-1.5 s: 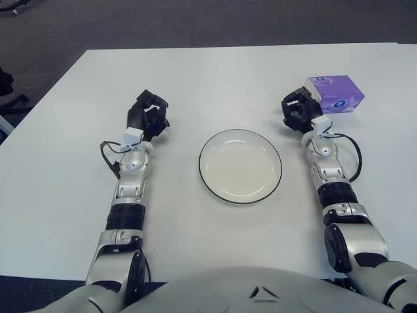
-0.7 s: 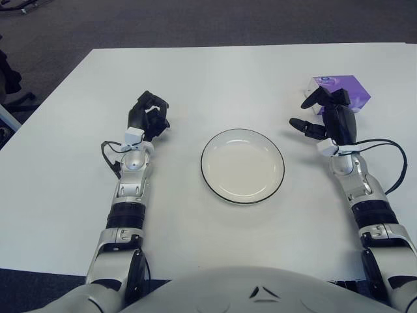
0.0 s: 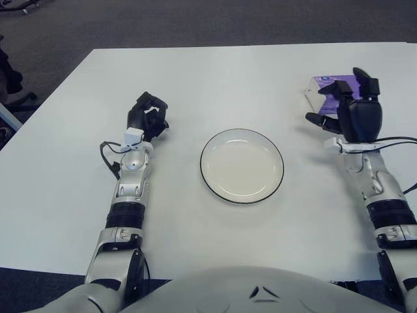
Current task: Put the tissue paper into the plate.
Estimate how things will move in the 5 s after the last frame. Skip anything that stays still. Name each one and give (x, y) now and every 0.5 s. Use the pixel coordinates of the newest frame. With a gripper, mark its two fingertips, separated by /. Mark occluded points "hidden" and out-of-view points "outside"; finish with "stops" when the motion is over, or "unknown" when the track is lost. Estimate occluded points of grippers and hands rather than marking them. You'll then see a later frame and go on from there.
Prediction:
purple tissue pack: (337, 95) (337, 95) (337, 95) (337, 94) (336, 94) (330, 102) (321, 116) (317, 123) stops
right gripper: (306, 115)/(319, 92) (312, 109)/(323, 85) (319, 103)/(328, 79) (322, 101)/(329, 76) (322, 104)/(326, 80) (322, 120)/(319, 90) (321, 141)/(311, 106) (322, 149)/(309, 113) (320, 146)/(308, 108) (320, 140)/(305, 97) (320, 139)/(303, 97)

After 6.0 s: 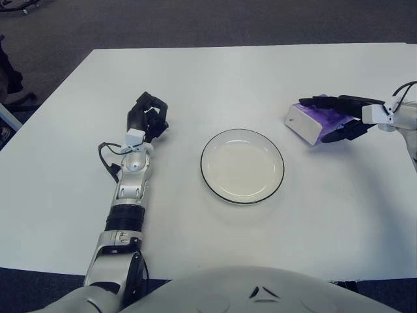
purple tissue pack: (318, 119) (315, 110) (315, 110) (319, 111) (322, 112) (324, 113) (319, 108) (303, 96) (282, 88) (258, 107) (256, 131)
right gripper: (321, 140)/(299, 100) (311, 138)/(300, 91) (310, 141)/(298, 93) (311, 137)/(300, 100) (315, 136)/(306, 103) (318, 137)/(309, 104) (312, 134)/(305, 99) (296, 126)/(292, 88) (277, 125)/(270, 87) (262, 146)/(248, 107) (266, 165)/(245, 126)

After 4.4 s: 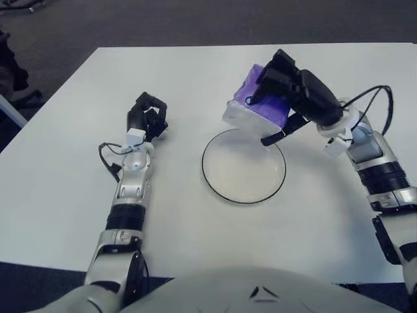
purple tissue pack: (259, 101) (255, 128) (259, 139) (256, 140) (253, 149) (253, 153) stops
right gripper: (261, 142)/(249, 103) (265, 164)/(244, 124) (273, 171)/(246, 137) (273, 172)/(238, 137) (273, 172)/(229, 132) (274, 168)/(226, 116) (286, 161)/(238, 100) (298, 136)/(270, 70) (303, 120)/(301, 59) (306, 120)/(314, 69) (312, 118)/(319, 82)

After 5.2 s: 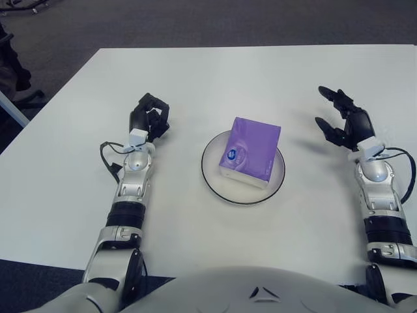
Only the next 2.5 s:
right gripper: (316, 117)/(319, 87) (321, 113)/(313, 108) (313, 116)/(309, 114) (307, 113)/(304, 113) (306, 112)/(304, 111) (304, 110)/(302, 110)

